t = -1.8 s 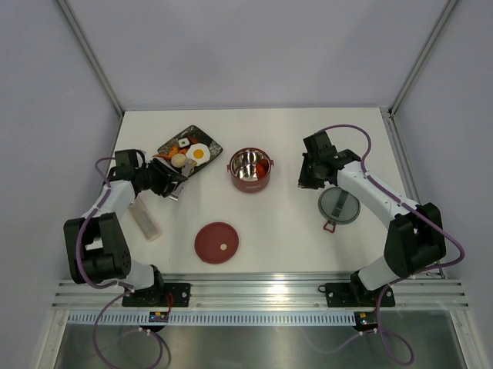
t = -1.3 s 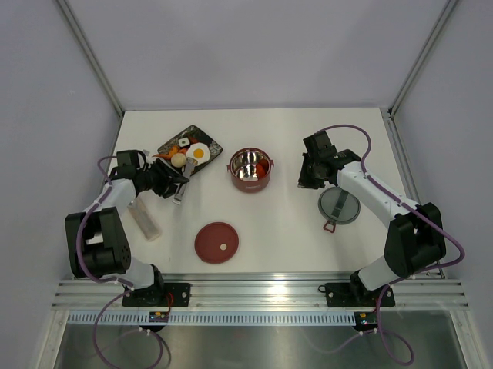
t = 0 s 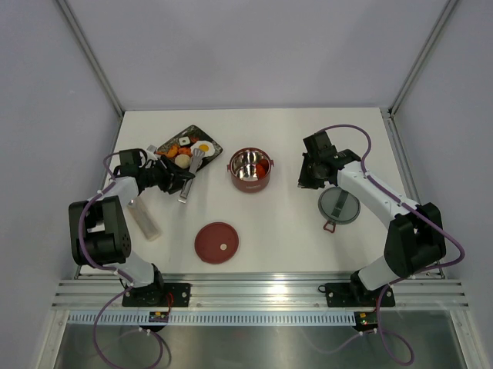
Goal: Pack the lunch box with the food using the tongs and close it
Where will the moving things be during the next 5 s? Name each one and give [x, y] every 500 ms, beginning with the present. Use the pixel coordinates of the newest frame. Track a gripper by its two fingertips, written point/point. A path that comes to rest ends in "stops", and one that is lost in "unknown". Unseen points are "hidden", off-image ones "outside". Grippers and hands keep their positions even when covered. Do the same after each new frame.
metal tongs: [190, 176] [192, 175] [195, 173] [195, 170] [196, 169] [197, 168] [196, 169] [192, 171] [187, 168] [198, 168] [212, 179]
fried egg: [203, 149] [204, 148] [206, 145] [206, 145] [206, 144] [206, 143] [205, 144] [203, 147] [200, 141] [218, 136] [239, 149]
robot's left gripper: [191, 183]/[194, 175] [192, 181]/[196, 174] [195, 179]/[198, 171] [195, 178]/[198, 170] [197, 175]/[199, 167] [198, 174]/[200, 168] [197, 174]/[199, 169] [193, 174]/[195, 170] [188, 172]/[191, 169] [192, 169]/[195, 167] [214, 188]/[217, 187]

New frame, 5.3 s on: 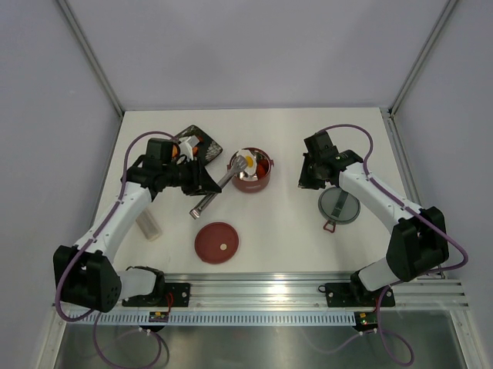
metal tongs: [218, 187] [222, 188] [220, 182] [198, 171] [180, 163] [168, 161] [174, 160] [175, 161] [176, 162] [177, 163] [178, 166]
fried egg: [246, 162] [248, 168] [252, 169] stops
robot's left gripper: [218, 191]/[221, 190] [220, 193]/[224, 191] [219, 191]/[227, 188] [215, 169]/[216, 169] [176, 163]/[177, 162] [167, 165]/[169, 165] [173, 166]/[179, 165] [172, 165]/[180, 164] [171, 165]/[182, 164] [171, 169]/[183, 167] [171, 172]/[184, 171]

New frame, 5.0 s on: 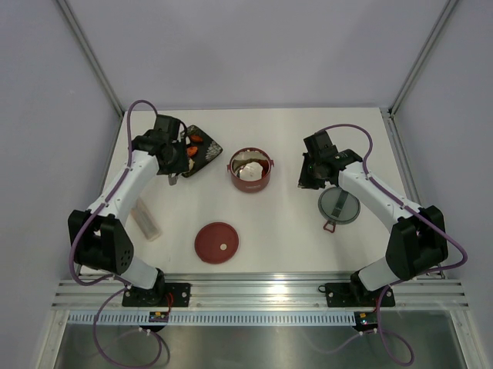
metal tongs: [178, 166] [179, 168] [183, 167] [215, 158] [233, 171] [236, 171] [219, 159] [192, 150] [183, 146] stops
round beige bun: [185, 164] [184, 164] [189, 161] [231, 145] [252, 163] [248, 174] [244, 173] stops
robot's left gripper: [171, 172]/[184, 171] [174, 173]/[184, 172] [178, 173]/[181, 173] [210, 159]/[214, 159] [231, 173]/[235, 174] [231, 173]/[244, 177] [232, 168]/[236, 169] [189, 154]/[193, 154] [179, 156]/[190, 155] [176, 150]/[188, 148] [176, 150]/[189, 148]

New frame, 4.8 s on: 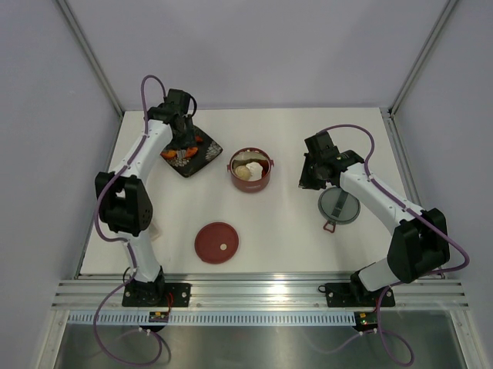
metal tongs: [183, 144] [184, 146] [183, 147] [188, 145] [218, 155] [232, 171] [239, 176] [224, 166] [195, 157] [183, 152] [183, 149]
sushi roll piece: hidden hidden hidden hidden [230, 142] [247, 161] [256, 172] stops
robot's left gripper: [176, 149]/[189, 147] [177, 152]/[190, 150] [179, 152]/[187, 151] [175, 145]/[183, 144] [210, 156]/[219, 157] [231, 177]/[239, 179] [233, 178]/[244, 181] [233, 172]/[237, 173] [182, 159]/[186, 158] [180, 159]/[184, 158] [178, 153]/[185, 151]

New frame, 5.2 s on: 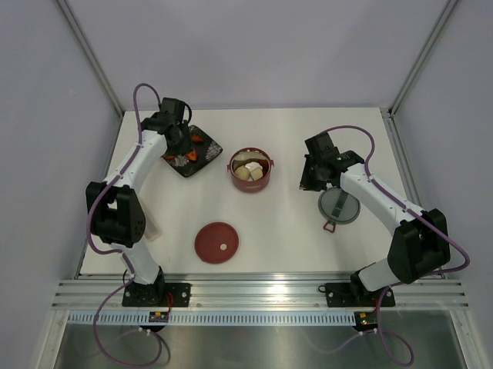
metal tongs: [183, 148] [186, 157] [189, 159] [190, 161] [190, 158] [200, 151] [228, 163] [237, 169] [239, 171] [243, 174] [262, 188]
orange salmon slice: [190, 155] [190, 155] hidden hidden hidden [210, 141] [237, 152] [247, 162] [249, 166] [246, 161] [246, 161]
robot's left gripper: [176, 154]/[187, 152] [180, 163]/[191, 160] [183, 163]/[195, 160] [184, 167]/[196, 164] [186, 162]/[192, 161] [192, 151]/[199, 150] [226, 166]/[233, 167] [232, 172]/[239, 173] [233, 173]/[243, 175] [235, 173]/[240, 174] [254, 183]/[257, 184]
robot's right gripper: [301, 187]/[304, 187] [301, 187]/[304, 187] [301, 187]/[304, 187] [301, 187]/[304, 187] [301, 187]/[304, 187] [301, 187]/[304, 187] [302, 186]/[305, 187] [303, 186]/[305, 187] [303, 186]/[305, 187] [303, 186]/[305, 187] [315, 181]/[318, 182]

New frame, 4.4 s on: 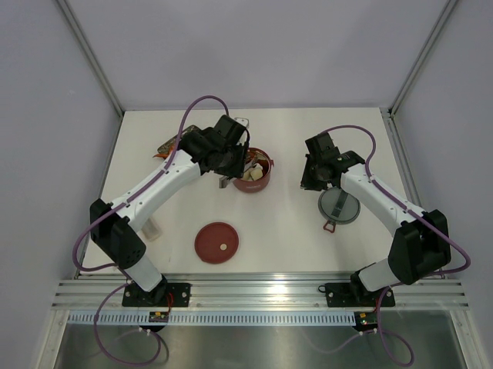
metal tongs: [240, 171] [258, 185] [276, 198] [273, 201] [276, 210] [278, 216] stops
robot's left gripper: [233, 173]/[242, 174] [246, 179]/[249, 179] [276, 200]/[278, 202] [271, 203]/[274, 205] [273, 209]/[279, 213] [269, 209]/[288, 222] [243, 194]/[263, 203] [207, 221]/[226, 222] [185, 241]/[201, 237] [193, 245]/[202, 243] [202, 241]/[203, 241]
robot's right gripper: [303, 186]/[305, 187] [308, 184]/[311, 185] [347, 178]/[350, 180] [353, 181]/[356, 183] [348, 188]/[352, 190] [347, 189]/[350, 191] [343, 187]/[347, 189] [339, 185]/[346, 189] stops

